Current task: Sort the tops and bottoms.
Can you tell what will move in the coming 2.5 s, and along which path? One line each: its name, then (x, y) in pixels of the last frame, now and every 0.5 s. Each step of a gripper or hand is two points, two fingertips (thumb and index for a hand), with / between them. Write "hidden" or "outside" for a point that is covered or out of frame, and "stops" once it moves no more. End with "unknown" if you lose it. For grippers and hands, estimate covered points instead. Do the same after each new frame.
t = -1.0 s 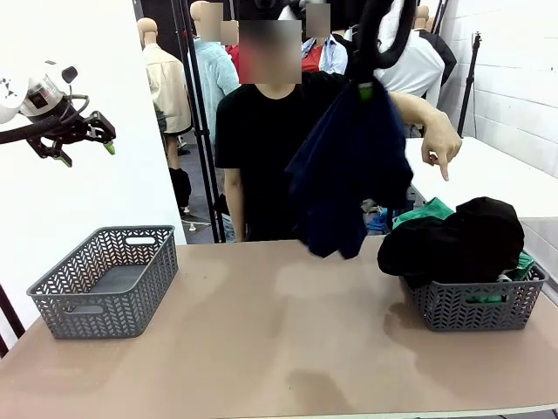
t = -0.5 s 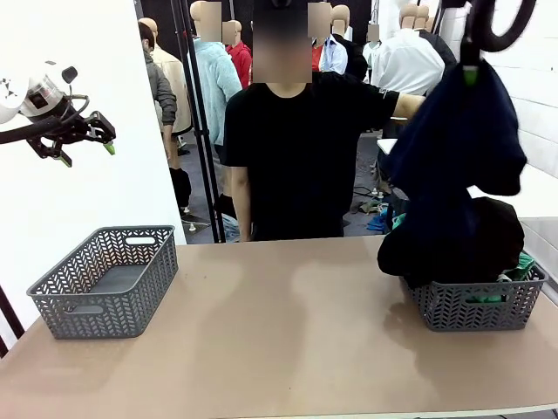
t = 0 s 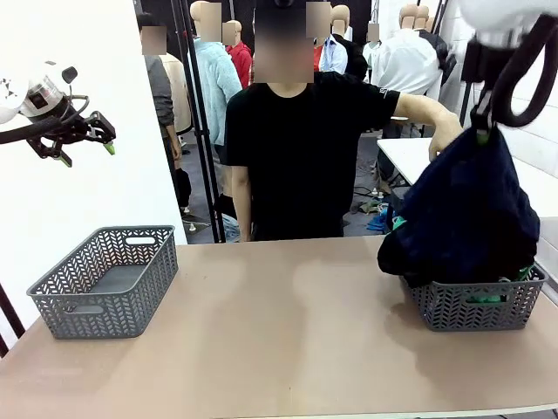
navy blue garment: (469, 211) (467, 218) (465, 225) (463, 232) stops
hand of person in gray jacket on the left: (181, 156)/(177, 164) (187, 156)/(182, 166) (194, 156)/(187, 168) (200, 156)/(192, 170) (200, 161)/(197, 173) (201, 165)/(203, 177)
robot's right gripper: (484, 142)/(482, 144) (469, 204)/(468, 205) (475, 195)/(467, 202) (505, 145)/(481, 162) (534, 76)/(501, 97) (536, 67)/(502, 88)

